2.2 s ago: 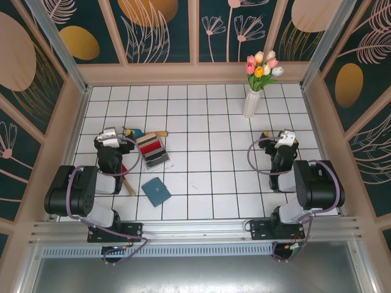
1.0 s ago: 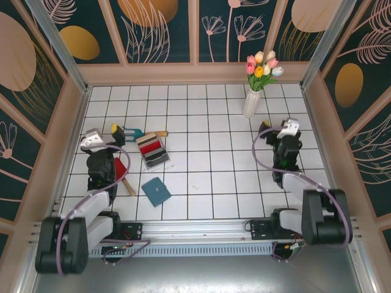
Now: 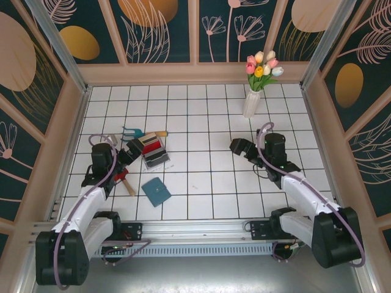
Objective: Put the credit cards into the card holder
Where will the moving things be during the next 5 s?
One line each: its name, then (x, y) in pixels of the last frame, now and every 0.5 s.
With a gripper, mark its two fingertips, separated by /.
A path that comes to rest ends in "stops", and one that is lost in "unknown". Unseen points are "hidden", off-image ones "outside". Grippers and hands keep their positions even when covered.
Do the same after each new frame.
blue card holder wallet: (156, 192) (156, 192) (156, 192) (156, 192) (161, 191) (173, 185) (176, 184) (176, 183) (177, 180) stops
robot's left gripper: (129, 154)/(141, 143) (146, 165)/(159, 157) (149, 187)/(157, 183) (143, 186)/(152, 182) (147, 193)/(153, 190) (163, 183)/(167, 181) (160, 186)/(165, 182) (166, 186)/(171, 183) (169, 179)/(169, 178) stops
robot's right gripper: (231, 143)/(245, 150) (210, 153)/(223, 156) (195, 153)/(206, 154) (193, 156)/(204, 156) (191, 156)/(203, 157) (194, 159)/(203, 160) (184, 171)/(190, 170) (181, 182)/(185, 182) (180, 178)/(186, 177) (174, 179)/(183, 177) (190, 175)/(191, 175)

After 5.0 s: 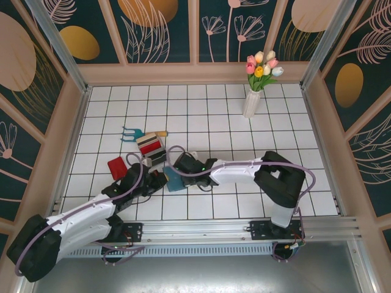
blue card holder wallet: (176, 178) (177, 179) (178, 180) (183, 180) (184, 180) (180, 180) (182, 180) (186, 181) (187, 178) stops
robot's left gripper: (166, 178)/(166, 178) (165, 181)/(166, 180) (166, 180)/(166, 180) (164, 178)/(173, 174) (169, 174)/(181, 169) (169, 175)/(179, 171) (167, 178)/(177, 175) (173, 179)/(174, 178) (176, 174)/(177, 174) (180, 175)/(181, 174) (172, 178)/(178, 175)
robot's right gripper: (189, 175)/(190, 175) (188, 169)/(200, 168) (186, 174)/(191, 173) (195, 169)/(196, 169) (191, 168)/(192, 168) (190, 168)/(190, 168) (203, 171)/(203, 171) (212, 177)/(212, 177) (203, 156)/(209, 157) (188, 167)/(193, 168) (183, 173)/(194, 174)

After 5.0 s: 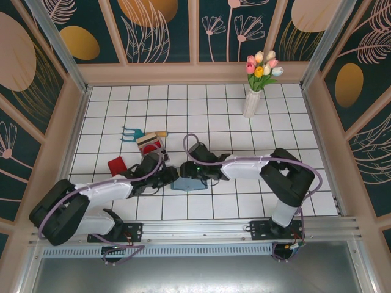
blue card holder wallet: (189, 179) (188, 179) (188, 179) (189, 178) (189, 178) (190, 182) (191, 183) (192, 184) (194, 185) stops
clear box of cards: (153, 151) (153, 151) (153, 151) (153, 151) (164, 150) (190, 152) (206, 154) (212, 154) (216, 153) stops
gold credit card with black stripe: (147, 140) (147, 140) (147, 140) (147, 140) (161, 139) (194, 143) (211, 146) (217, 146) (222, 145) stops
black credit card: (156, 156) (156, 156) (156, 156) (156, 156) (165, 155) (187, 157) (202, 158) (207, 157) (210, 156) stops
robot's left gripper: (171, 178)/(177, 175) (135, 167)/(145, 160) (119, 162)/(133, 149) (132, 149)/(146, 136) (149, 147)/(162, 135) (185, 140)/(198, 131) (202, 138)/(217, 130) (184, 155)/(197, 147) (200, 153)/(211, 144) (203, 150)/(213, 142) (198, 152)/(206, 147)
robot's right gripper: (183, 173)/(194, 174) (177, 176)/(192, 173) (176, 171)/(197, 168) (197, 153)/(216, 156) (201, 154)/(219, 157) (211, 158)/(224, 163) (223, 154)/(234, 160) (221, 142)/(235, 145) (221, 140)/(234, 142) (227, 137)/(241, 137) (225, 140)/(239, 138)

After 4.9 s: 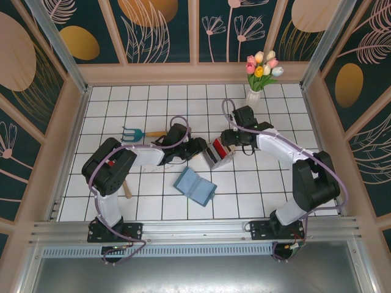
gold credit card with black stripe: (225, 145) (225, 145) (225, 145) (226, 145) (227, 143) (224, 137) (215, 131) (210, 129) (211, 129) (218, 134) (219, 137)
robot's left gripper: (199, 152)/(207, 147) (198, 153)/(206, 148) (199, 152)/(207, 147) (199, 152)/(207, 147) (199, 152)/(207, 147) (195, 146)/(207, 140) (201, 132)/(207, 126) (207, 125)/(207, 125) (206, 127)/(206, 125) (198, 140)/(204, 131) (178, 153)/(191, 149)
robot's right gripper: (225, 139)/(239, 138) (225, 141)/(238, 138) (225, 141)/(239, 137) (227, 138)/(236, 136) (230, 135)/(232, 135) (229, 127)/(229, 127) (218, 125)/(219, 125) (217, 125)/(218, 127) (215, 129)/(215, 129) (223, 132)/(223, 132) (225, 136)/(225, 136)

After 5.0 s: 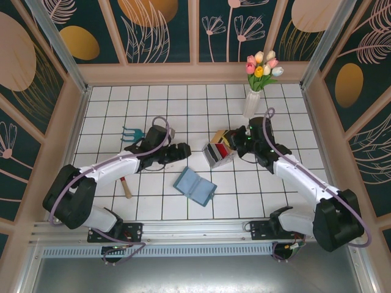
gold credit card with black stripe: (219, 137) (205, 164) (200, 172) (195, 182) (195, 182) (189, 184) (184, 183) stops
robot's left gripper: (177, 156)/(189, 152) (175, 175)/(185, 173) (180, 177)/(180, 177) (174, 180)/(174, 180) (173, 181)/(173, 180) (174, 181)/(174, 181) (175, 181)/(175, 181) (175, 181)/(175, 181) (174, 181)/(175, 181) (166, 176)/(172, 172) (175, 162)/(185, 157)
robot's right gripper: (224, 137)/(224, 137) (209, 163)/(209, 163) (205, 168)/(205, 168) (200, 180)/(200, 180) (200, 180)/(200, 180) (194, 183)/(194, 184) (187, 182)/(188, 183) (190, 181)/(196, 184) (188, 184)/(191, 185) (201, 148)/(212, 150) (212, 150)/(221, 148)

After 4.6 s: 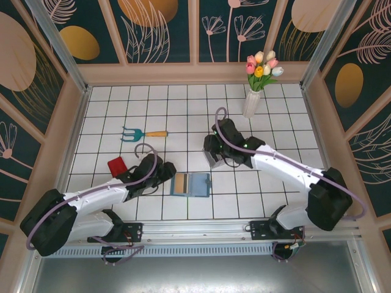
black credit card: (213, 153) (213, 153) (213, 153) hidden hidden hidden (215, 151) (210, 147) (206, 142) (201, 141) (192, 156)
robot's left gripper: (165, 173)/(173, 169) (175, 162)/(186, 157) (176, 162)/(186, 157) (176, 162)/(186, 157) (176, 162)/(186, 157) (176, 162)/(186, 157) (176, 162)/(186, 157) (176, 162)/(186, 157) (177, 160)/(186, 155) (186, 145)/(190, 140) (191, 138)/(191, 138)
robot's right gripper: (208, 143)/(219, 144) (212, 150)/(221, 148) (212, 152)/(220, 149) (214, 150)/(220, 147) (215, 149)/(220, 148) (217, 149)/(221, 147) (217, 146)/(219, 145) (216, 145)/(217, 145) (215, 142)/(215, 142) (204, 136)/(205, 136) (203, 138)/(203, 138)

